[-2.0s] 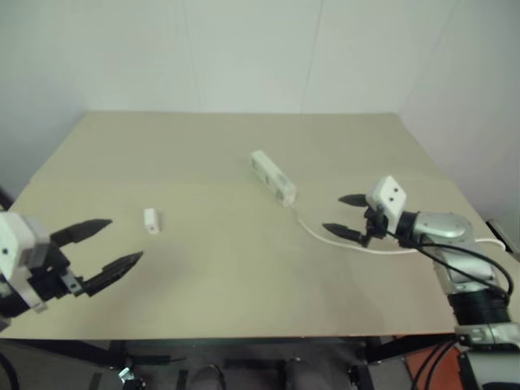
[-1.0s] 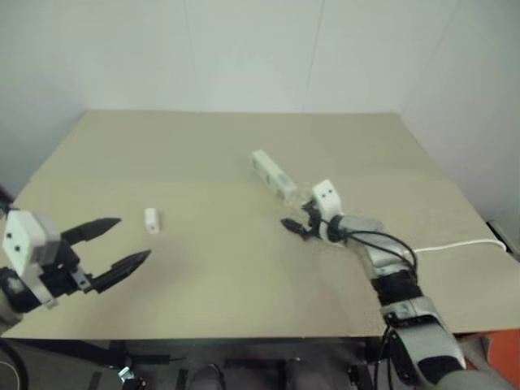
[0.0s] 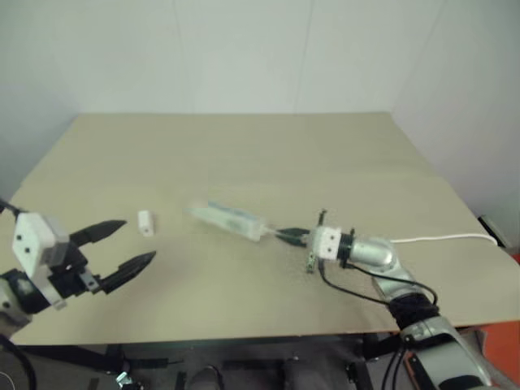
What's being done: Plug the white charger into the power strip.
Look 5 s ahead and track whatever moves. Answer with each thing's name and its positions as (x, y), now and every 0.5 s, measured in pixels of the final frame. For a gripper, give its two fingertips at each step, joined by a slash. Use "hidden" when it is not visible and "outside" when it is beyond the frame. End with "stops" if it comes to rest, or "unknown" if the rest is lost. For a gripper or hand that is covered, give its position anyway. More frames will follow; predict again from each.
white power strip with blue sockets: (227, 221) (228, 251) (230, 252) (229, 252) (227, 253) (227, 255) (234, 257) (234, 256) (234, 255) (235, 253) (237, 251)
left gripper: (128, 222)/(157, 251) (133, 222)/(162, 252) (136, 222)/(164, 253) (137, 222)/(165, 253) (139, 222)/(167, 253) (136, 220)/(162, 251) (124, 197)/(147, 227) (123, 179)/(111, 213) (136, 190)/(115, 217) (148, 197)/(127, 224) (157, 210)/(135, 234)
right gripper: (276, 231)/(275, 235) (284, 232)/(284, 258) (278, 230)/(274, 263) (264, 236)/(258, 268) (252, 241)/(242, 273) (251, 242)/(244, 272) (258, 241)/(253, 272) (257, 241)/(253, 272) (257, 240)/(253, 271) stops

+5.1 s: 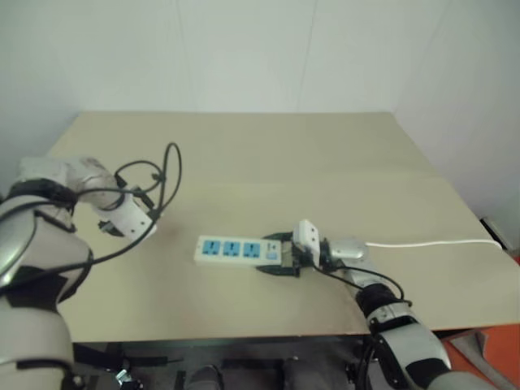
white power strip with blue sockets: (238, 251) (239, 250) (240, 249) (239, 251) (237, 255) (236, 259) (232, 263) stops
white charger: (149, 223) hidden hidden hidden hidden (203, 175) (226, 208) (239, 228) (240, 236) (241, 244) (241, 249)
left gripper: (158, 214)/(136, 236) (157, 217)/(139, 232) (154, 219)/(142, 228) (166, 195)/(160, 204) (181, 164)/(182, 174) (199, 161)/(203, 173) (225, 194)/(228, 207) (240, 214)/(241, 227) (241, 223)/(242, 236) (242, 232)/(243, 244) (243, 238)/(244, 249)
right gripper: (261, 238)/(255, 267) (262, 237)/(255, 266) (263, 236)/(255, 265) (262, 238)/(255, 267) (260, 241)/(255, 270) (258, 244)/(254, 274) (255, 246)/(251, 276) stops

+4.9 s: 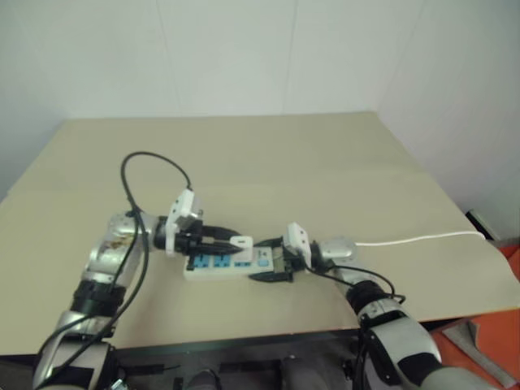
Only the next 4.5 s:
white power strip with blue sockets: (228, 263) (228, 263) (228, 263) (228, 263) (229, 264) (230, 264) (231, 264) (231, 264) (234, 263) (240, 262)
white charger: (241, 249) (242, 252) (242, 254) (242, 256) (243, 258) (243, 258) (244, 258) (244, 258) (247, 258) (254, 258)
left gripper: (243, 237)/(244, 249) (243, 240)/(245, 252) (244, 242)/(245, 255) (244, 243)/(246, 256) (244, 246)/(246, 259) (243, 248)/(245, 264) (241, 250)/(245, 269) (236, 230)/(240, 260) (209, 208)/(213, 244) (193, 216)/(199, 252)
right gripper: (251, 246)/(248, 276) (251, 246)/(248, 276) (251, 246)/(248, 276) (251, 246)/(248, 276) (252, 247)/(249, 277) (253, 247)/(249, 277) (253, 248)/(249, 278) (254, 248)/(250, 279) (262, 247)/(258, 282) (284, 248)/(284, 280)

